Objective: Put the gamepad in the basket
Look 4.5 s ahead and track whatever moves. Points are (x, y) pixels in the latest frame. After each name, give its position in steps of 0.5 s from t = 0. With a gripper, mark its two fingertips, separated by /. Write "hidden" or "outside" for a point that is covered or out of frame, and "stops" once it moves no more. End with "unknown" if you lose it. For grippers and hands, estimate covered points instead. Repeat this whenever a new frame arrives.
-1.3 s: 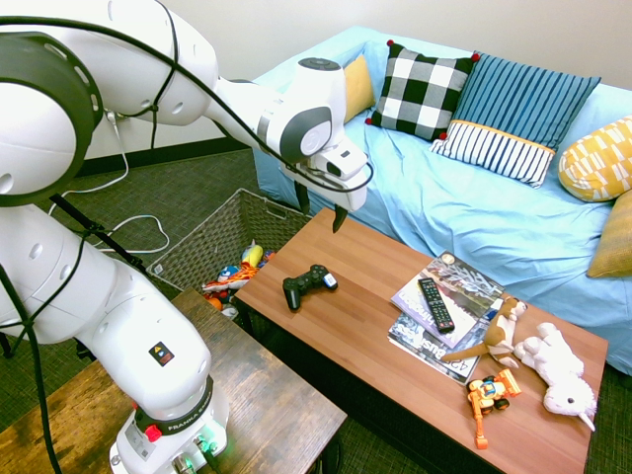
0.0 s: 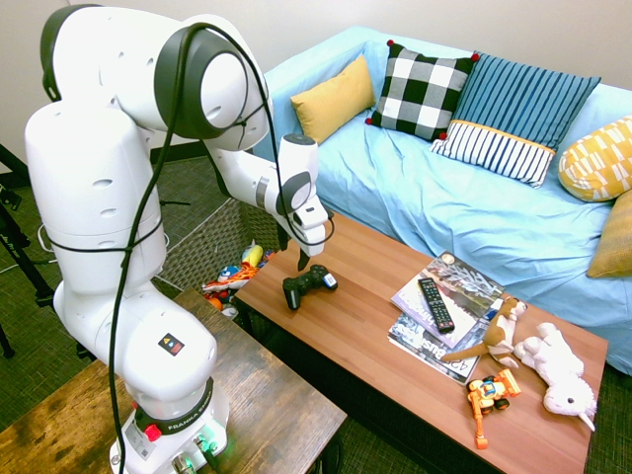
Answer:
black gamepad: (309, 284) (309, 284) (309, 284) (310, 283) (305, 253) (271, 233) (237, 213) (227, 233) (225, 262) (227, 286)
gripper: (302, 266)/(287, 248) (311, 286)/(298, 268) (312, 293)/(300, 275) (313, 293)/(302, 277) (311, 260)/(300, 250) (266, 204)/(254, 200) (246, 206)/(234, 202) (228, 234)/(218, 229) (229, 250)/(220, 244) (235, 248)/(222, 239)

